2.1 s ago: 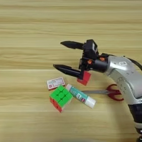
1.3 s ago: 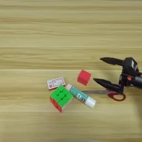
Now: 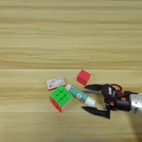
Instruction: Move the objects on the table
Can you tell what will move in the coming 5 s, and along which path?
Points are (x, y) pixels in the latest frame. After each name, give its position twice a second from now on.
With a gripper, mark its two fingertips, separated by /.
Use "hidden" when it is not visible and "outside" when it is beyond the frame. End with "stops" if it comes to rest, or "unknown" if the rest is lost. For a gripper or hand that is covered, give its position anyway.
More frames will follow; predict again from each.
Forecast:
teal and white glue stick: (81, 96) (80, 94) (80, 93) (86, 84) (92, 74) (98, 65) (99, 70) (98, 72) stops
black two-finger gripper: (84, 87)/(81, 107) (84, 92)/(83, 104) (85, 91)/(83, 101) (91, 83)/(89, 91) (97, 74)/(95, 81) (103, 65)/(100, 71) (104, 71)/(101, 77) (105, 70)/(99, 79) (102, 52)/(93, 69) (79, 60)/(74, 84) (62, 76)/(60, 104)

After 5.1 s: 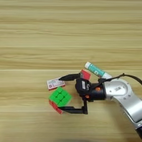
Rubik's cube with green top: (60, 100) (59, 98) (59, 98) (58, 95) (65, 78) (74, 57) (69, 54) (67, 53) (67, 55) stops
black two-finger gripper: (59, 79)/(58, 108) (56, 87)/(55, 114) (56, 87)/(56, 112) (58, 86)/(56, 106) (67, 70)/(63, 87) (77, 50)/(71, 65) (74, 48)/(65, 60) (72, 48)/(62, 58) (74, 47)/(62, 59) (69, 37)/(55, 53) (59, 48)/(49, 67)

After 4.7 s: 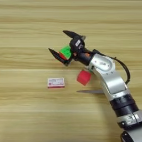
small white and red box: (56, 83) (56, 83) (56, 83) (56, 83) (56, 82) (56, 74) (64, 53) (79, 41) (88, 45) (91, 51) (91, 53)
black two-finger gripper: (63, 31)/(49, 48) (56, 59)/(49, 79) (54, 74)/(50, 95) (54, 76)/(51, 90) (53, 77)/(51, 86) (54, 68)/(51, 77) (63, 48)/(58, 55) (80, 36)/(74, 41) (89, 41)/(83, 45) (92, 48)/(86, 52) (94, 48)/(85, 54)

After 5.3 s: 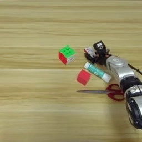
teal and white glue stick: (98, 72) (97, 74) (97, 74) (97, 74) (97, 74) (97, 73) (101, 69) (102, 67) (102, 68) (101, 69) (99, 71)
red cube: (84, 77) (84, 77) (84, 77) (84, 77) (84, 77) (84, 77) (83, 77) (82, 76) (81, 73) (76, 73) (69, 75)
black two-finger gripper: (95, 47)/(85, 54) (95, 28)/(79, 38) (91, 40)/(79, 53) (86, 51)/(79, 69) (82, 62)/(78, 83) (83, 68)/(79, 87) (84, 70)/(80, 85) (84, 70)/(80, 82) (83, 68)/(78, 79) (77, 68)/(73, 79) (70, 69)/(66, 81)

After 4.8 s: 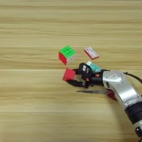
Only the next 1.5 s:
teal and white glue stick: (100, 70) (98, 72) (97, 74) (96, 75)
black two-finger gripper: (71, 70)/(66, 81) (69, 68)/(66, 82) (92, 41)/(78, 51) (105, 25)/(86, 33)

